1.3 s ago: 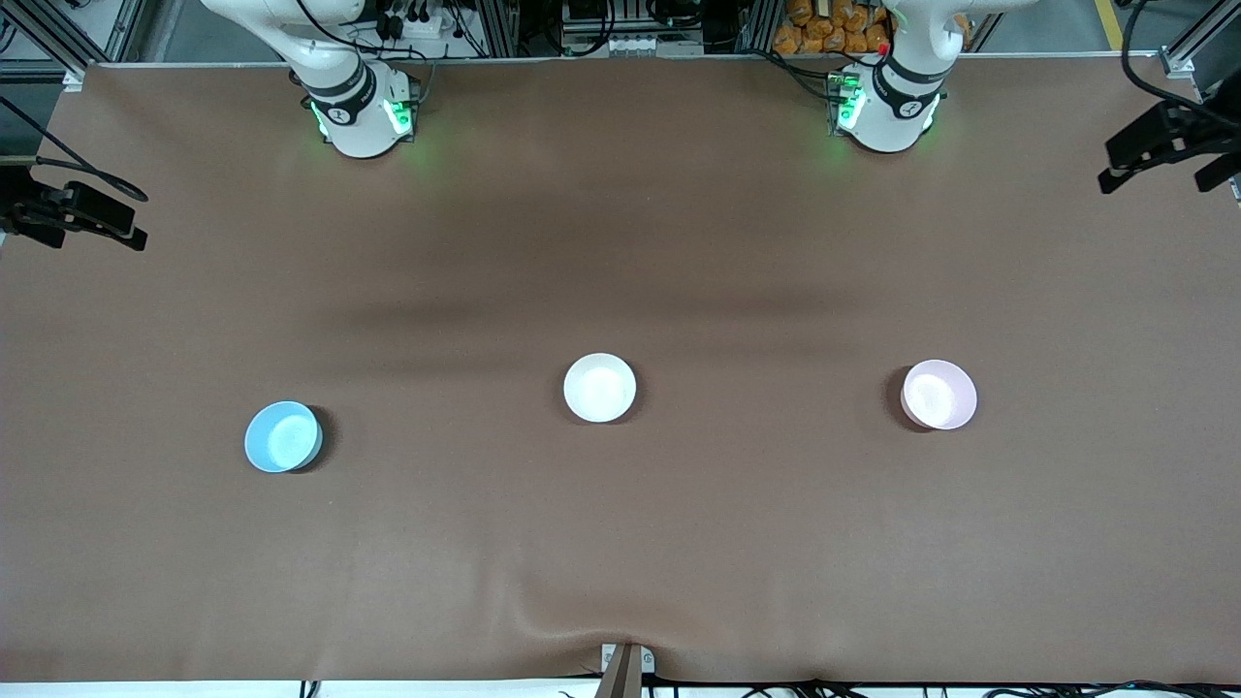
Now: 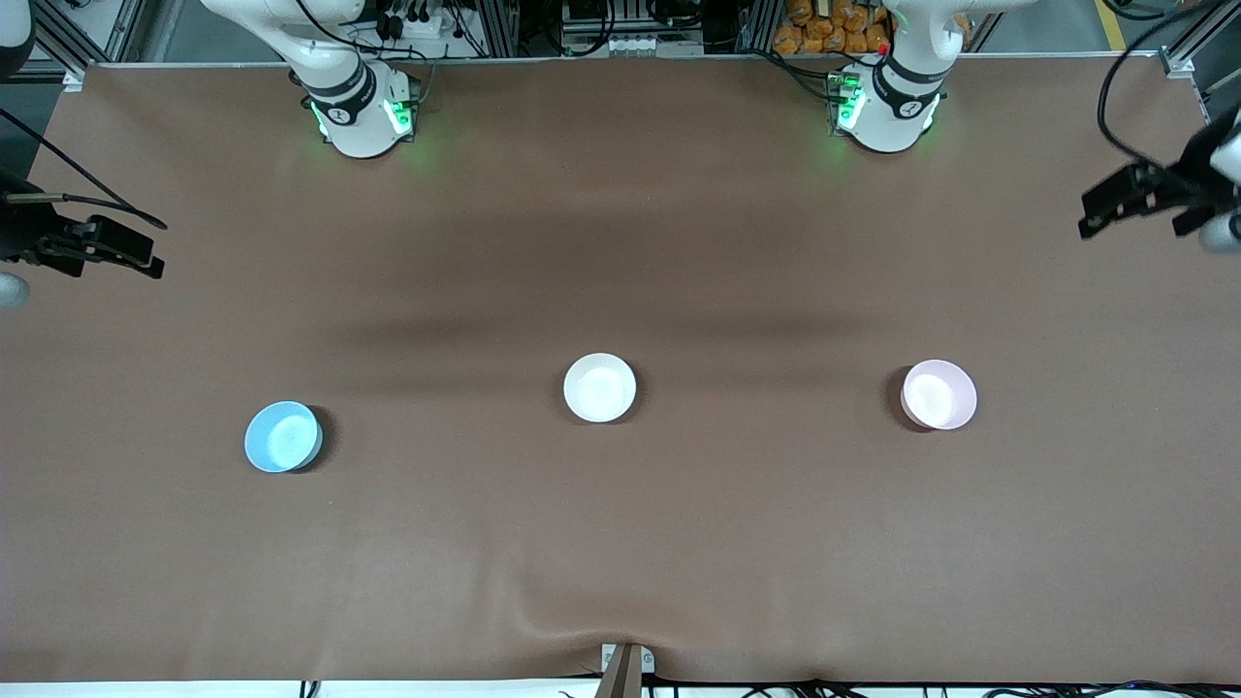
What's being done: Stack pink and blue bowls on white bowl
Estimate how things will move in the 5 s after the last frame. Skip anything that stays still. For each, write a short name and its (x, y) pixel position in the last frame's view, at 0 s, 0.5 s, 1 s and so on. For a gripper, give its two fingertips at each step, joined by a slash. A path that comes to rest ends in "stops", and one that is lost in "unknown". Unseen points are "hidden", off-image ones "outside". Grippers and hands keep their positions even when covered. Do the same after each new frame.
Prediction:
robot's left gripper: (1084, 235)/(1169, 232) (1038, 309)/(1109, 305) (1013, 352)/(1073, 348) (1023, 372)/(1078, 367) (1004, 377)/(1055, 371) (993, 388)/(1041, 381) (977, 398)/(1025, 391) (967, 397)/(1013, 391) (960, 397)/(1006, 393) (948, 399)/(987, 396) (950, 399)/(973, 397)
robot's right gripper: (85, 270)/(159, 271) (86, 269)/(159, 270) (86, 269)/(159, 270) (87, 269)/(160, 270) (87, 269)/(160, 270) (87, 269)/(160, 270) (87, 269)/(160, 270) (87, 269)/(160, 271) (87, 270)/(160, 271) (88, 270)/(161, 271) (110, 284)/(180, 285)

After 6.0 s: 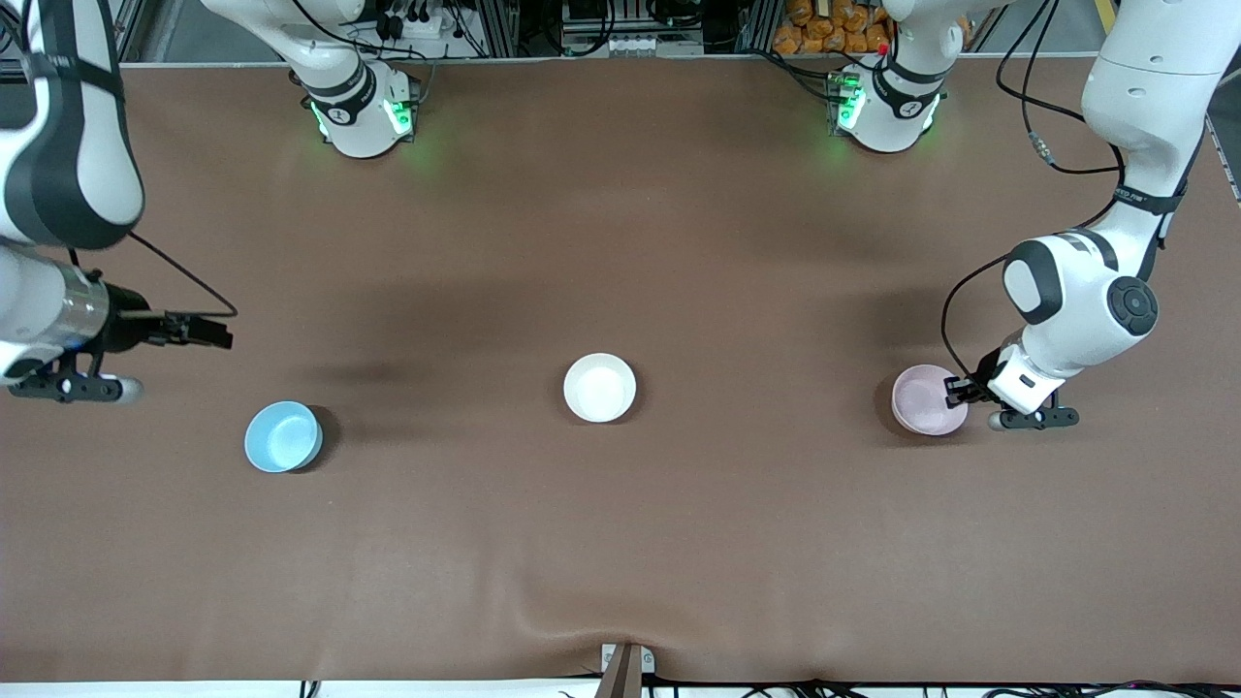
pink bowl: (929, 399) (908, 394) (889, 391) (872, 386) (859, 382) (848, 376) (797, 363) (720, 360) (649, 371) (615, 379) (603, 382)
blue bowl: (283, 436) (283, 436) (283, 436) (283, 436) (283, 436) (283, 436) (286, 435) (277, 431) (268, 419) (282, 398) (318, 372)
robot's left gripper: (950, 404)/(952, 404) (940, 400)/(942, 400) (911, 394)/(913, 394) (890, 387)/(892, 387) (879, 384)/(881, 384) (868, 375)/(869, 375) (826, 364)/(828, 364) (738, 345)/(739, 344) (659, 365)/(661, 364) (634, 369)/(636, 368) (625, 375)/(626, 375)
robot's right gripper: (167, 340)/(228, 343) (191, 378)/(247, 384) (208, 405)/(260, 417) (219, 416)/(264, 432) (244, 418)/(287, 433) (247, 420)/(283, 433) (265, 426)/(268, 428) (255, 424)/(256, 425) (231, 416)/(232, 416) (255, 399)/(257, 399) (291, 379)/(293, 379)

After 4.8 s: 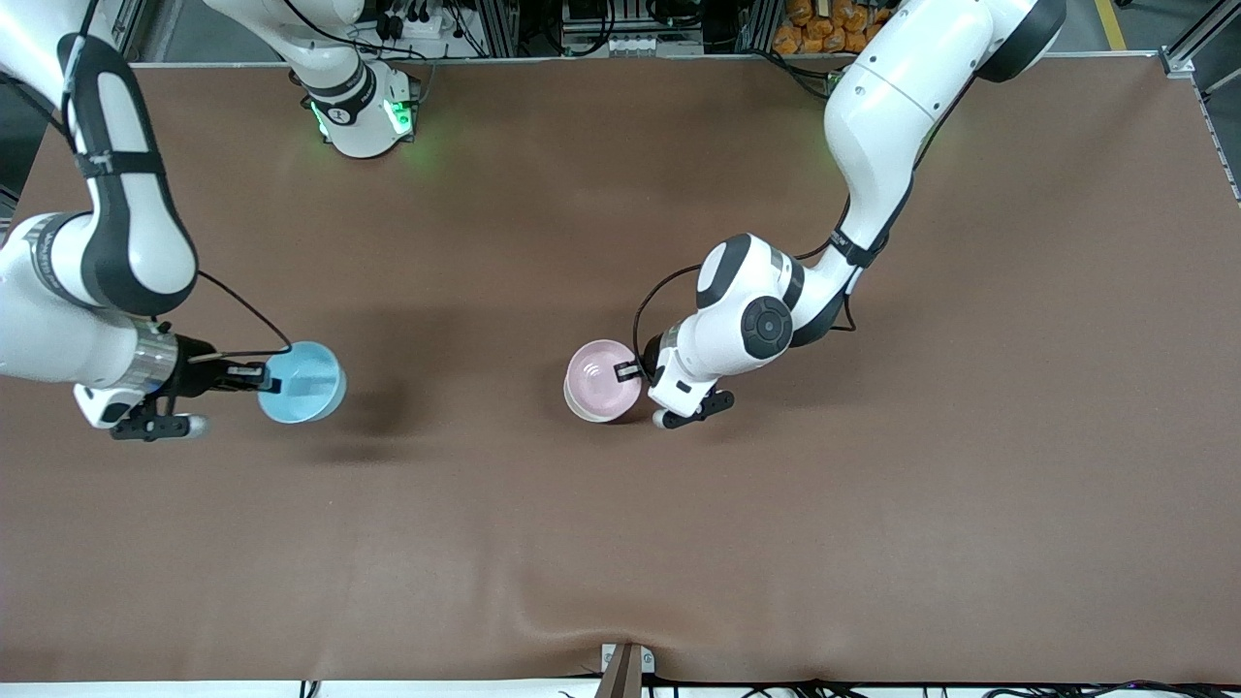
blue bowl: (301, 382) (352, 353) (392, 341) (435, 333) (489, 329) (565, 318) (581, 346) (598, 367) (606, 370) (603, 372) (596, 379)
robot's left gripper: (625, 371)/(627, 370) (620, 381)/(630, 378) (605, 386)/(634, 377) (708, 394)/(763, 378) (877, 330)/(942, 312) (1055, 270)/(1139, 257) (1096, 247)/(1182, 230) (1116, 240)/(1204, 225) (1115, 239)/(1199, 224) (1106, 241)/(1189, 227) (1104, 242)/(1186, 227)
robot's right gripper: (275, 387)/(276, 386) (325, 363)/(326, 363) (366, 348)/(367, 348) (400, 340)/(402, 340) (462, 331)/(464, 331) (532, 318)/(534, 318) (549, 340)/(550, 340) (567, 364)/(569, 364) (577, 366)/(578, 366) (574, 364)/(576, 364) (568, 370)/(570, 371)

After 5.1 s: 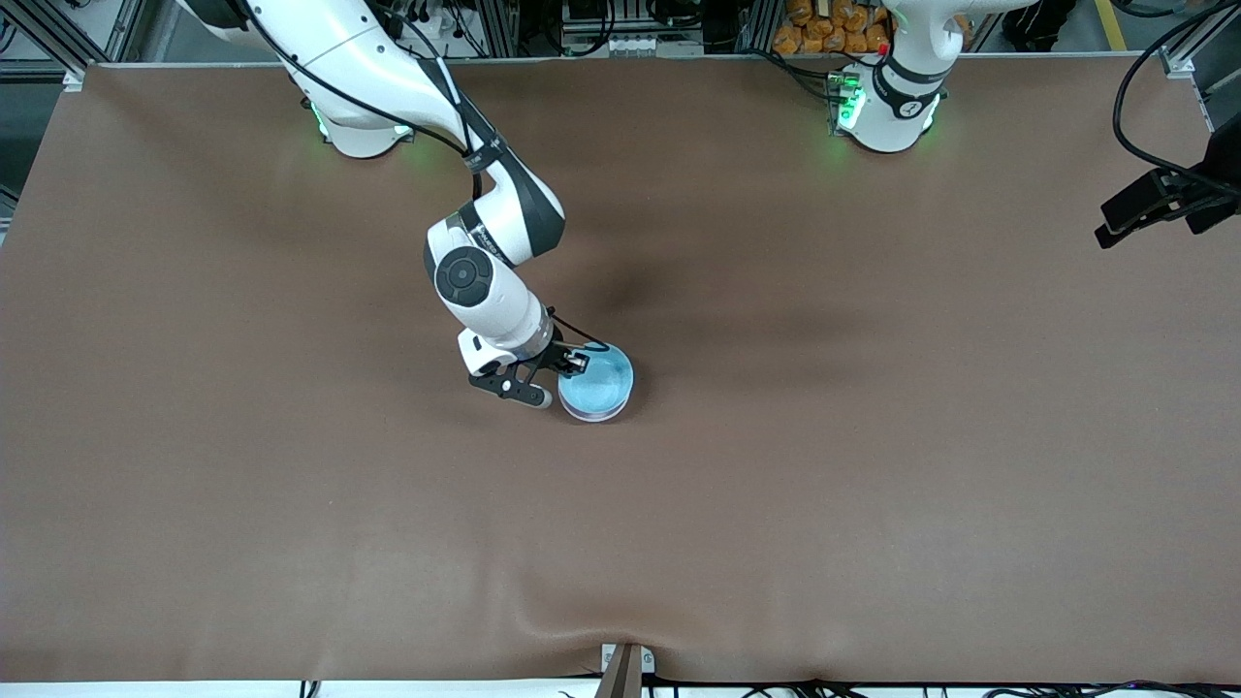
robot's right gripper: (567, 371)/(569, 372) (564, 376)/(565, 376) (562, 376)/(565, 377) (543, 372)/(579, 383) (465, 381)/(515, 390) (366, 385)/(418, 387) (268, 329)/(322, 320) (125, 273)/(197, 261) (101, 244)/(175, 244) (95, 242)/(170, 243) (91, 242)/(166, 242)

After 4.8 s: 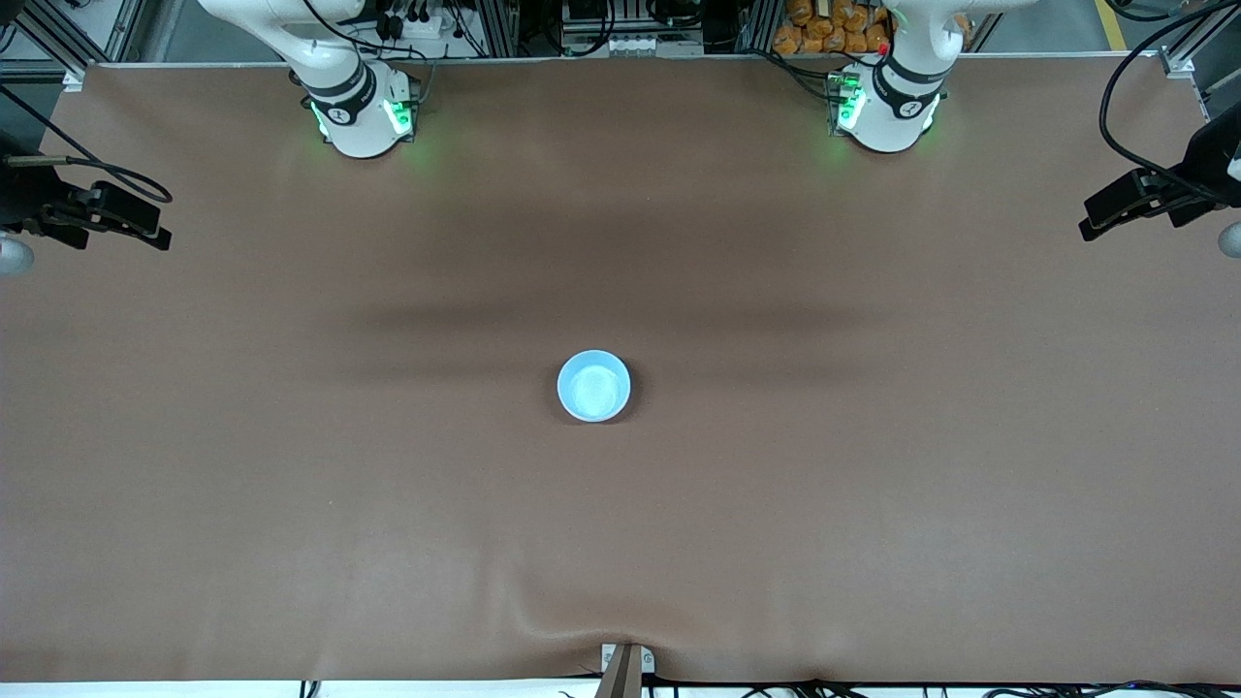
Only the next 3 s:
robot's left gripper: (1086, 234)/(1167, 220) (1079, 227)/(1159, 214) (1076, 218)/(1156, 205) (1078, 210)/(1159, 196) stops

